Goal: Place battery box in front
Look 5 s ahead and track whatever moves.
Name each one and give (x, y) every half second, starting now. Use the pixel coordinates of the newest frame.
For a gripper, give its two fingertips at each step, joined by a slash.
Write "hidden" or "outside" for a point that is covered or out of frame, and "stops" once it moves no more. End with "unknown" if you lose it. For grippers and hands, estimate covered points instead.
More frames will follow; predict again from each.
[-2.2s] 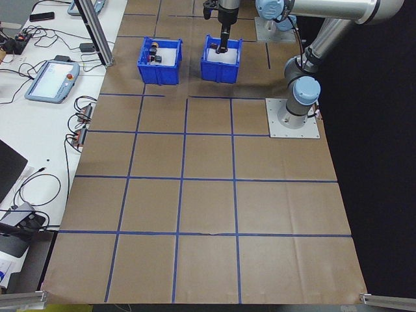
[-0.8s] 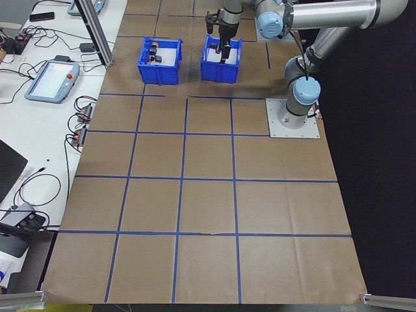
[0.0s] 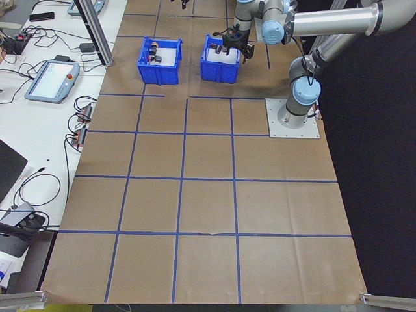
blue bin with push buttons: (160, 60) (160, 60) (160, 60) (160, 60) (160, 60) (160, 60) (158, 55) (154, 44) (148, 26) (154, 11) (168, 6)
blue bin with batteries: (221, 60) (221, 60) (221, 60) (221, 60) (221, 60) (222, 59) (220, 57) (216, 52) (205, 58) (190, 59) (176, 57)
robot's left gripper: (243, 63)/(228, 55) (255, 52)/(239, 49) (253, 53)/(238, 50) (251, 55)/(236, 52) (245, 59)/(234, 56) (237, 61)/(236, 61) (237, 56)/(237, 56) (233, 52)/(233, 52) (222, 58)/(222, 58) (208, 58)/(208, 58) (191, 54)/(191, 54)
robot's right gripper: (184, 10)/(174, 3) (175, 29)/(160, 24) (181, 46)/(165, 44) (187, 53)/(171, 52) (186, 59)/(175, 59) (181, 59)/(180, 59) (178, 52)/(177, 52) (172, 37)/(171, 37) (165, 19)/(164, 19) (170, 3)/(169, 3) outside

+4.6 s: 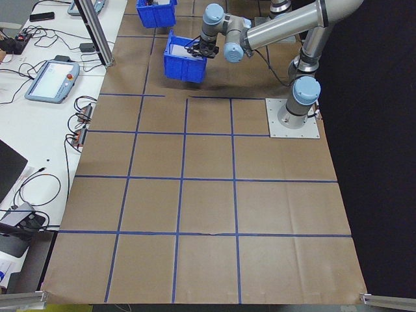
blue bin with push buttons: (157, 8) (171, 5) (185, 3) (188, 5) (191, 6) (194, 8) (202, 20) (207, 30) (212, 38) (216, 46) (218, 50)
blue bin with batteries: (186, 58) (173, 56) (161, 54) (161, 55) stops
robot's left gripper: (204, 58)/(204, 58) (188, 54)/(188, 54) (180, 53)/(180, 53) (179, 54)/(178, 54) (185, 53)/(170, 52) (183, 50)/(168, 49) (185, 45)/(169, 41) (201, 43)/(185, 36) (214, 44)/(206, 32) (215, 45)/(217, 33) (220, 53)/(222, 41)
robot's right gripper: outside outside outside (206, 4)/(205, 4) (206, 5)/(205, 4) (208, 6)/(207, 6) (218, 11)/(217, 11) (226, 21)/(225, 20) (231, 30)/(230, 30) (232, 40)/(231, 39) (236, 47)/(233, 46)

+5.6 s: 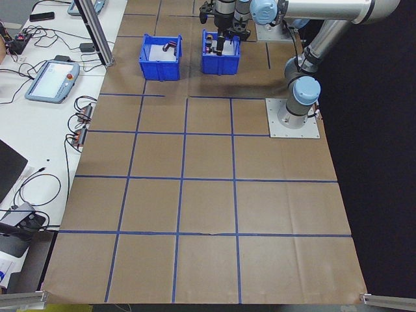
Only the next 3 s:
robot's right gripper: (242, 46)/(227, 43) (239, 38)/(224, 35) (224, 24)/(210, 18) (208, 8)/outside outside stops

